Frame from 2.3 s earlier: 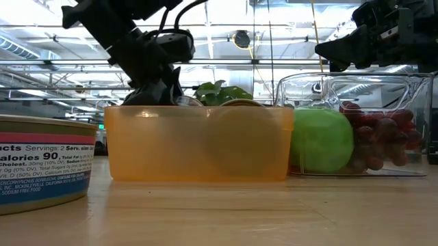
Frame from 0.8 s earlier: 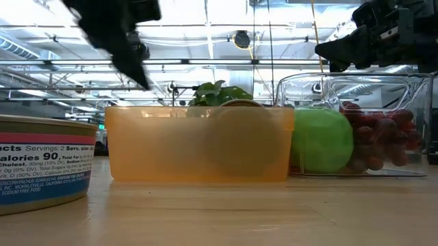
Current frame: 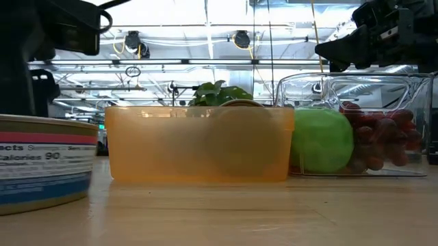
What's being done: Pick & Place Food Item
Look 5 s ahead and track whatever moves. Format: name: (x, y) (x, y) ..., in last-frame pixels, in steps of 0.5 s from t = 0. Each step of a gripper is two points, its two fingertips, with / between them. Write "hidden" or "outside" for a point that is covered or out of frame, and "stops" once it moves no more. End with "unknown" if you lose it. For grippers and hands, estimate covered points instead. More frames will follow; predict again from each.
salmon can with blue and pink label: (25, 164) (37, 162) (28, 159) (26, 159) (26, 159) (26, 159) (26, 159) (59, 143) (88, 138) (97, 138) (87, 139)
robot's left gripper: (48, 148)/(30, 126) (45, 146)/(46, 138) (32, 136)/(35, 130) (43, 128)/(48, 120) (55, 125)/(59, 117) (64, 130)/(66, 119) (64, 135)/(62, 129) (58, 149)/(66, 151) (46, 154)/(59, 162) (70, 106)/(89, 80) (60, 159)/(100, 142)

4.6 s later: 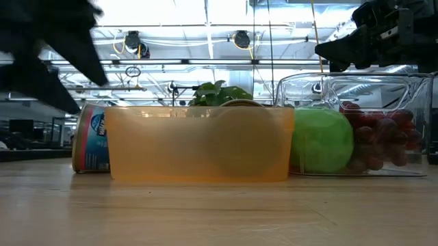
salmon can with blue and pink label: (98, 138) (85, 139) (94, 139) (99, 140) (103, 140) (101, 140) (96, 140) (92, 139) (90, 139) (88, 139) (118, 108)
robot's left gripper: (80, 112)/(106, 82) (50, 159)/(91, 144) (74, 134)/(113, 116) (84, 147)/(120, 144) (83, 149)/(123, 146) (89, 150)/(128, 148) (88, 160)/(115, 159) (91, 150)/(116, 148) (86, 133)/(111, 129) (85, 136)/(109, 133) (109, 105)/(125, 100)

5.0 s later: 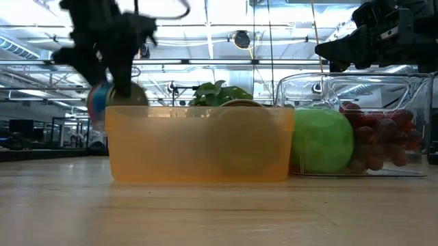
salmon can with blue and pink label: (118, 108) (146, 119) (175, 131) (193, 139) stops
silver-rimmed food can: (196, 141) (209, 138) (222, 136) (230, 135) stops
robot's left gripper: (109, 105)/(125, 100) (164, 55)/(158, 49) (180, 96)/(164, 113) (198, 93)/(175, 121) (189, 64)/(171, 68) (160, 9)/outside (122, 33)/(109, 12) (107, 39)/(95, 21) (107, 60)/(94, 46) (108, 67)/(101, 57) (108, 67)/(102, 57)
robot's right gripper: (310, 64)/(310, 64) (310, 64)/(310, 64) (310, 64)/(310, 64) (310, 64)/(310, 64) (310, 64)/(310, 64) (310, 64)/(310, 64) (310, 63)/(310, 63) (310, 64)/(310, 64) (310, 64)/(310, 64) (308, 51)/(308, 51) (333, 45)/(333, 45)

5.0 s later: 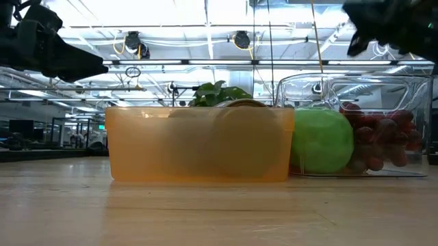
robot's right gripper: (333, 45)/(333, 45) (339, 59)/(339, 59) (328, 93)/(328, 93) (328, 97)/(328, 97) stops

